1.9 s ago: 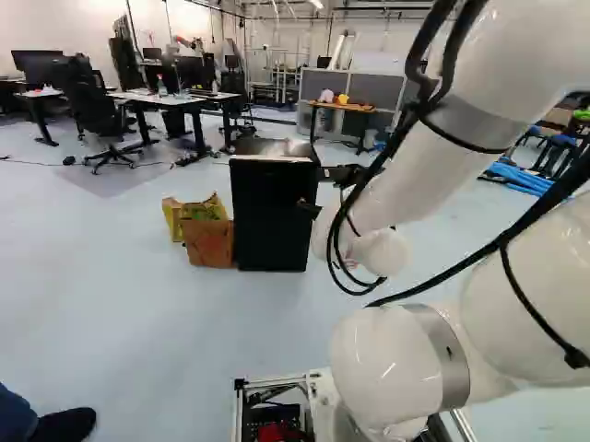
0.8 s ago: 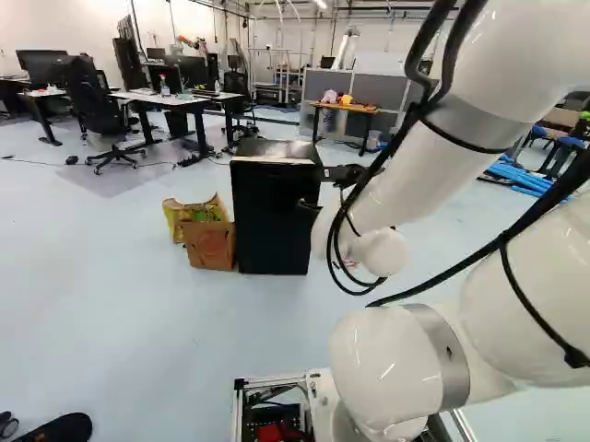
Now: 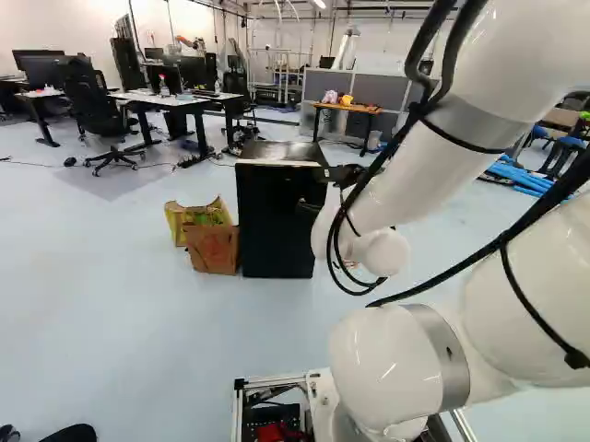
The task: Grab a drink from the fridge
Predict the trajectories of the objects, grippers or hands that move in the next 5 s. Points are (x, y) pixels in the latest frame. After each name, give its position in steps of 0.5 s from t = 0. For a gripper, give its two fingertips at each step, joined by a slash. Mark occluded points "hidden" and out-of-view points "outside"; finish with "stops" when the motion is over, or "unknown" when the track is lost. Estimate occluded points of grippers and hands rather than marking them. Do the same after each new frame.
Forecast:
black mini fridge door: (279, 222) (285, 224) (290, 227) (296, 229) (296, 231) (302, 233) (310, 235) (318, 238) (326, 240) (331, 242) (335, 243)

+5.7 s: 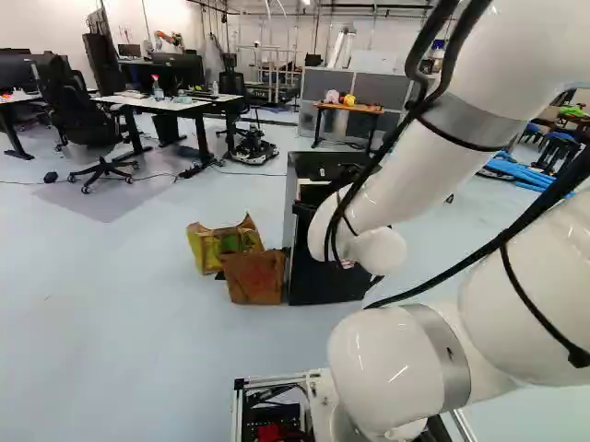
robot's right gripper: (298, 200)/(338, 199) (291, 196)/(331, 196) (286, 188)/(326, 190) (285, 190)/(323, 194) (285, 191)/(322, 198) (286, 192)/(322, 201) (286, 194)/(321, 203) (287, 190)/(320, 201) (289, 188)/(320, 202) (291, 186)/(320, 202) (296, 185)/(323, 203)

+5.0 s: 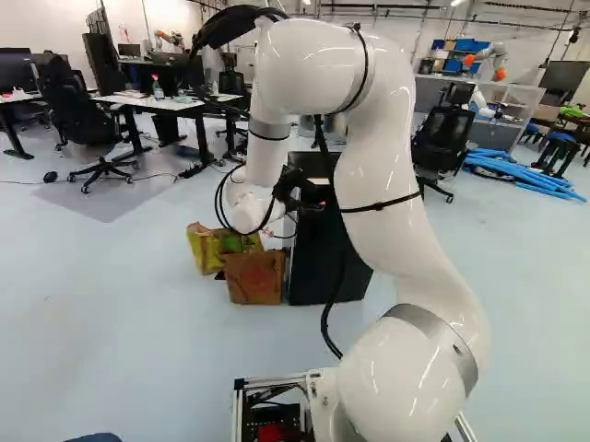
black mini fridge door: (339, 244) (339, 244) (339, 244) (339, 244) (339, 244) (339, 244) (340, 247) (340, 248) (341, 252) (342, 255) (345, 260)
robot's right gripper: (296, 185)/(323, 203) (300, 186)/(325, 206) (300, 186)/(326, 206) (300, 188)/(326, 204) (300, 188)/(327, 204) (302, 189)/(328, 206) (304, 191)/(330, 209) (307, 193)/(332, 211) (310, 196)/(336, 215) (314, 198)/(341, 218) (323, 205)/(350, 226)

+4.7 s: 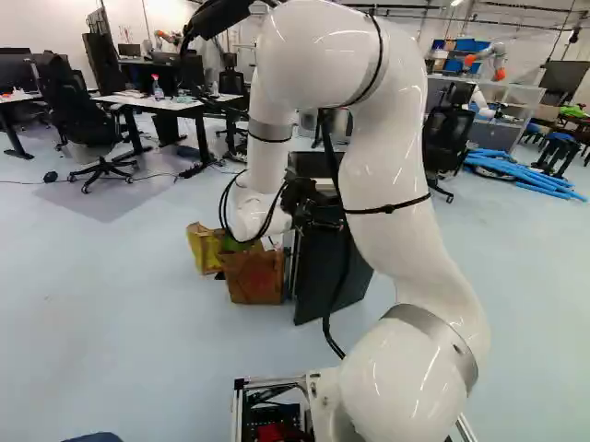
black mini fridge door: (343, 257) (347, 263) (353, 271) (363, 277) (374, 282) (387, 287) (405, 290) (421, 290) (432, 286) (440, 283) (443, 280)
robot's right gripper: (317, 200)/(344, 221) (327, 208)/(355, 230) (341, 218)/(369, 242) (356, 228)/(384, 256) (376, 237)/(403, 269) (395, 241)/(417, 276) (414, 239)/(427, 275) (433, 238)/(438, 273) (452, 237)/(450, 271) (471, 236)/(462, 268) (481, 231)/(473, 263)

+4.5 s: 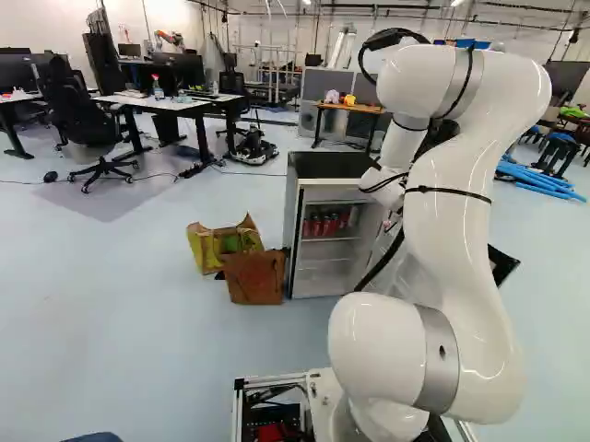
robot's right gripper: (471, 236)/(462, 268) (481, 231)/(473, 263) (478, 225)/(483, 259) (466, 215)/(487, 250) (447, 208)/(480, 238) (422, 207)/(462, 231) (397, 209)/(437, 227) (373, 211)/(411, 222) (354, 214)/(390, 220) (337, 219)/(370, 221) (322, 226)/(352, 224)

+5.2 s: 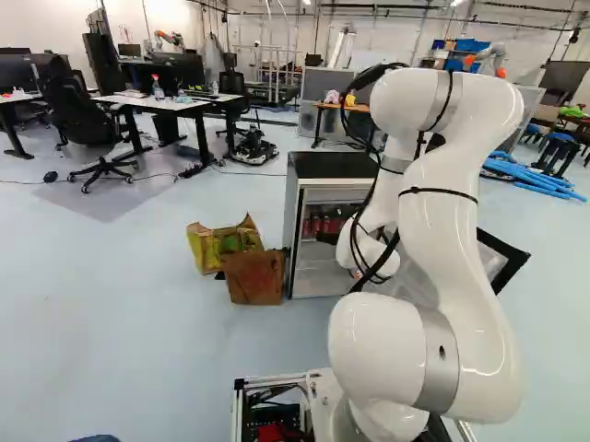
robot's right gripper: (317, 229)/(347, 226) (317, 236)/(345, 233) (318, 241)/(346, 238) (320, 243)/(347, 241) (322, 240)/(349, 238) (322, 236)/(348, 233) (321, 233)/(346, 230) (322, 232)/(344, 230) (325, 231)/(340, 229) stops

